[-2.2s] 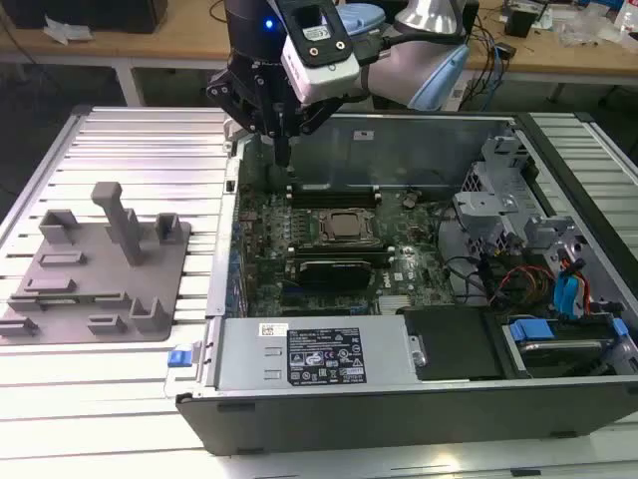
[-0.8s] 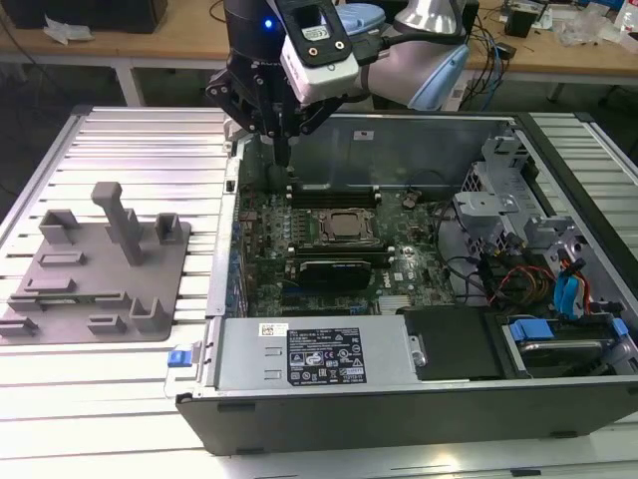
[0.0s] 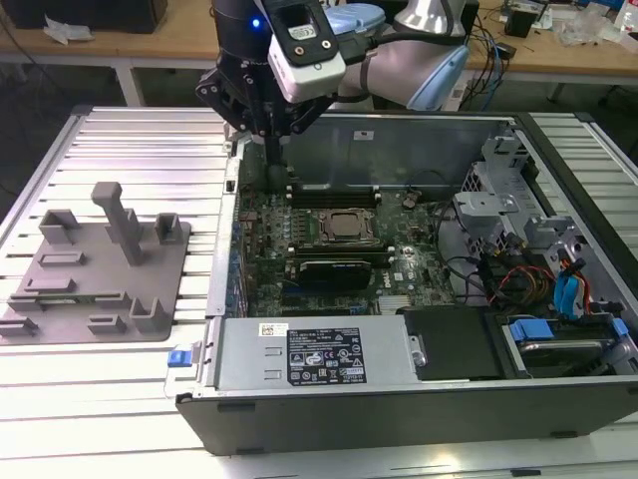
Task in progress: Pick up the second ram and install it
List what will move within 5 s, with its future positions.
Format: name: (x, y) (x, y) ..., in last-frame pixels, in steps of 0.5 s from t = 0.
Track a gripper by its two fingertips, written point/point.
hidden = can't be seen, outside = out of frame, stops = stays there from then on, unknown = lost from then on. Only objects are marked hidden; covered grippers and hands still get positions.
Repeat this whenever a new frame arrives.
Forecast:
gripper: (271, 178)/(271, 178) (261, 177)/(261, 177) (254, 177)/(254, 177) (236, 176)/(236, 176) (214, 176)/(214, 176) (203, 176)/(203, 176) (189, 176)/(189, 176) (173, 177)/(173, 177) (163, 179)/(163, 179) (160, 180)/(160, 180) (154, 184)/(154, 184)

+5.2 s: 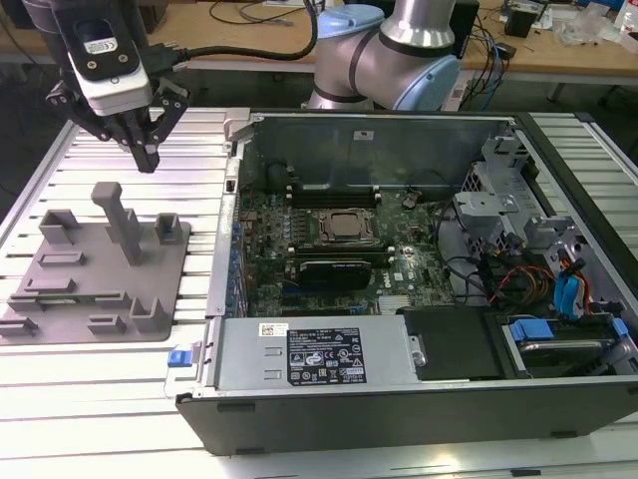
gripper: (151, 186)/(151, 186) (144, 191)/(144, 191) (139, 195)/(139, 195) (128, 198)/(128, 198) (121, 199)/(121, 199) (110, 204)/(110, 204) (101, 208)/(101, 208) (89, 214)/(89, 214) (79, 220)/(79, 220) (73, 224)/(73, 224) (68, 231)/(68, 231)

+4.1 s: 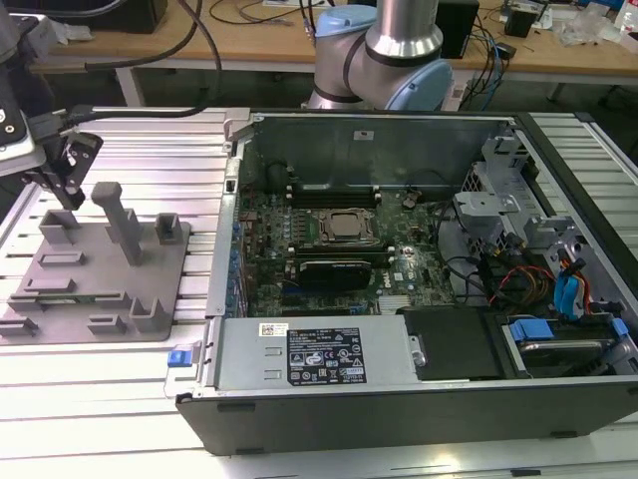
gripper: (78, 221)/(78, 221) (72, 225)/(72, 225) (68, 232)/(68, 232) (63, 240)/(63, 240) (58, 252)/(58, 252) (57, 261)/(57, 261) stops

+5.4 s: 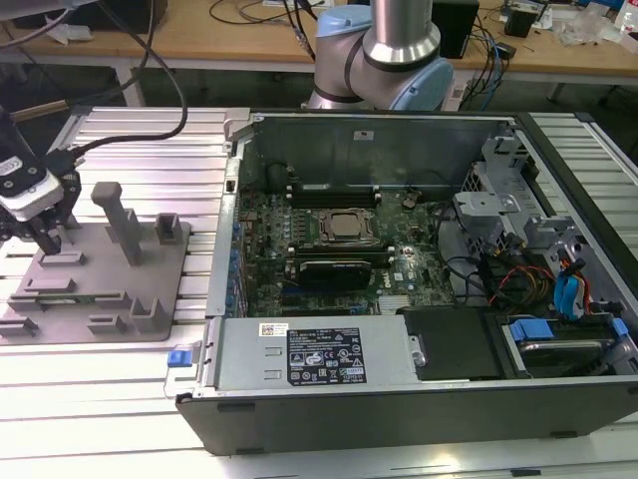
gripper: (56, 266)/(56, 266) (56, 267)/(56, 267) (56, 267)/(56, 267) (56, 270)/(56, 270) (57, 272)/(57, 272) (58, 274)/(58, 274) (59, 277)/(59, 277) (59, 279)/(59, 279) (60, 282)/(60, 282) (61, 286)/(61, 286) (59, 289)/(59, 289)

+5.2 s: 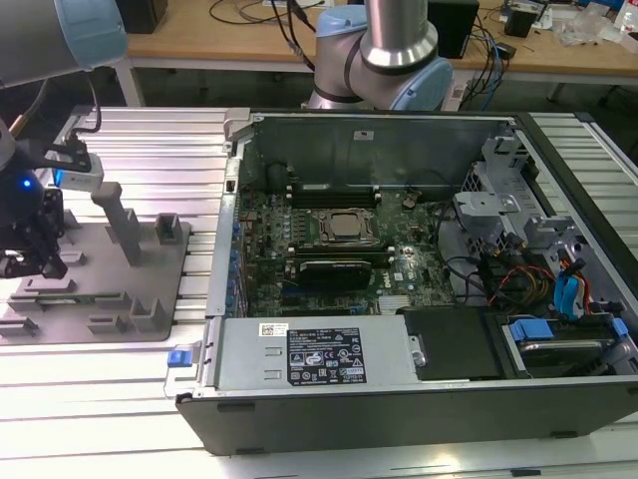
gripper: (58, 290)/(58, 290) (58, 294)/(58, 294) (57, 299)/(57, 299) (56, 303)/(56, 303) (56, 304)/(56, 304) (57, 303)/(55, 307) (59, 305)/(56, 313) (61, 308)/(59, 316) stops

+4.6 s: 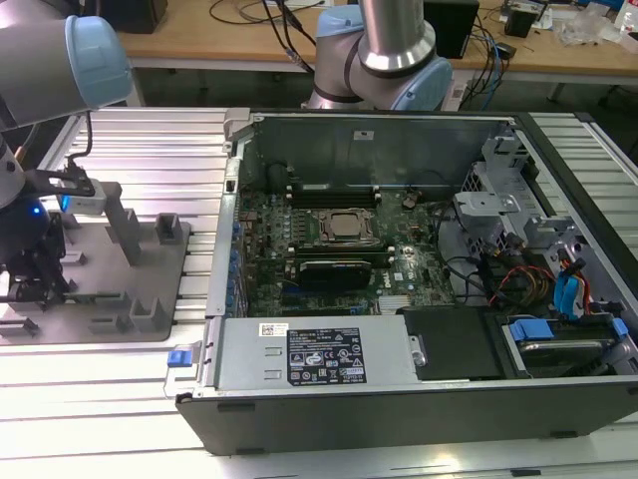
green RAM stick: (67, 299) (66, 298) (66, 298) (65, 297) (65, 296) (64, 294) (62, 291) (60, 288) (55, 280) (49, 272) (44, 266)
gripper: (61, 308)/(58, 316) (59, 312)/(59, 312) (59, 312)/(59, 312) (58, 310)/(58, 310) (57, 310)/(57, 310) (56, 307)/(56, 307) (53, 304)/(53, 304) (51, 300)/(51, 300) (46, 295)/(46, 295) (41, 287)/(41, 287) (37, 282)/(37, 282)

